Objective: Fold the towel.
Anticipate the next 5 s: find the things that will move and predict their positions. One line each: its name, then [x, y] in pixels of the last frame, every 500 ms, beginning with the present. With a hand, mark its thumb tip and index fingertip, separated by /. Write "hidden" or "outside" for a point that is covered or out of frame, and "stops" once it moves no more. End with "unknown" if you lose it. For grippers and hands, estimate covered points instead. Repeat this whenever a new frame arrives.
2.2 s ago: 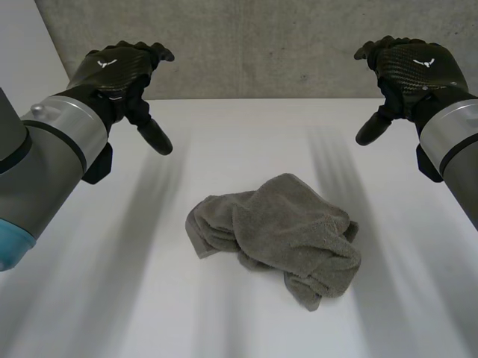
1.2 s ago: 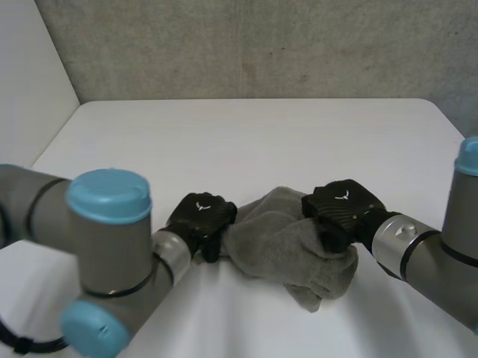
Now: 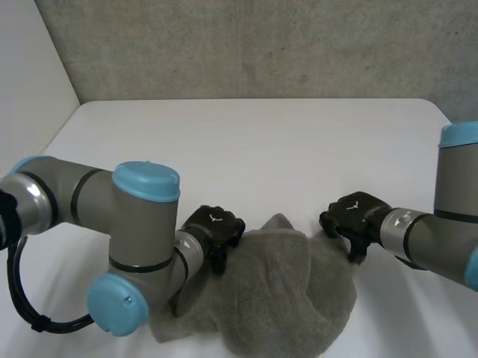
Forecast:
gray towel: [258, 288] [255, 261] [252, 235] [223, 164] [202, 149] [219, 190] [188, 221] [204, 239] [262, 281] stops
left black robot hand: [218, 271]/[238, 240] [198, 246]/[213, 215] [178, 222]/[188, 190] [140, 108]/[148, 78] [129, 94]/[136, 63] [161, 209]/[177, 172] [141, 213]/[157, 171] [138, 208]/[145, 172] [149, 227]/[157, 195] stops
right black robot hand: [355, 260]/[329, 233] [340, 254]/[313, 221] [326, 248]/[298, 208] [331, 112]/[313, 91] [328, 122]/[310, 100] [320, 214]/[289, 168] [268, 227]/[244, 199] [296, 217]/[269, 180] [329, 253]/[289, 196] [320, 266]/[296, 232] [336, 267]/[307, 229]

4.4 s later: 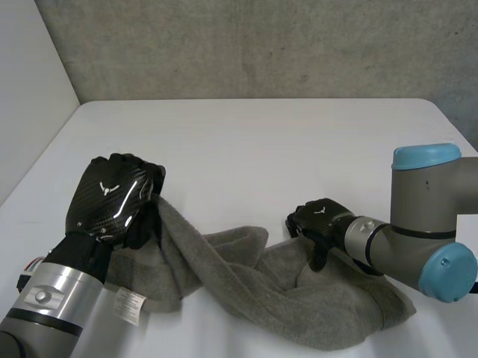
gray towel: [262, 281] [262, 281] [261, 268] [251, 197] [228, 140] [223, 194] [223, 199] [224, 198] [249, 154] [261, 133] [250, 102]
left black robot hand: [149, 227]/[157, 195] [149, 227]/[156, 195] [148, 214]/[155, 182] [141, 149]/[147, 119] [143, 151]/[149, 127] [164, 222]/[186, 172] [129, 245]/[140, 181] [122, 250]/[134, 212] [79, 171]/[90, 144] [92, 87]/[100, 60] [114, 53]/[119, 29]
right black robot hand: [316, 268]/[293, 235] [337, 260]/[308, 221] [335, 260]/[310, 229] [339, 153]/[325, 132] [329, 155]/[314, 136] [349, 228]/[333, 214] [363, 226]/[350, 211] [373, 217]/[361, 202] [425, 119]/[414, 98] [423, 62]/[411, 38] [400, 60]/[387, 36]

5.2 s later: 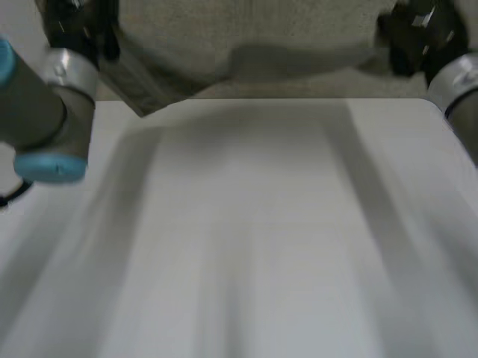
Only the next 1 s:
gray towel: [239, 72] [261, 169] [266, 201]
left black robot hand: [113, 52]/[115, 28] [124, 197]/[132, 175] [128, 177]/[140, 154]
right black robot hand: [397, 67]/[382, 42] [403, 187]/[390, 169] [412, 174]/[393, 155]

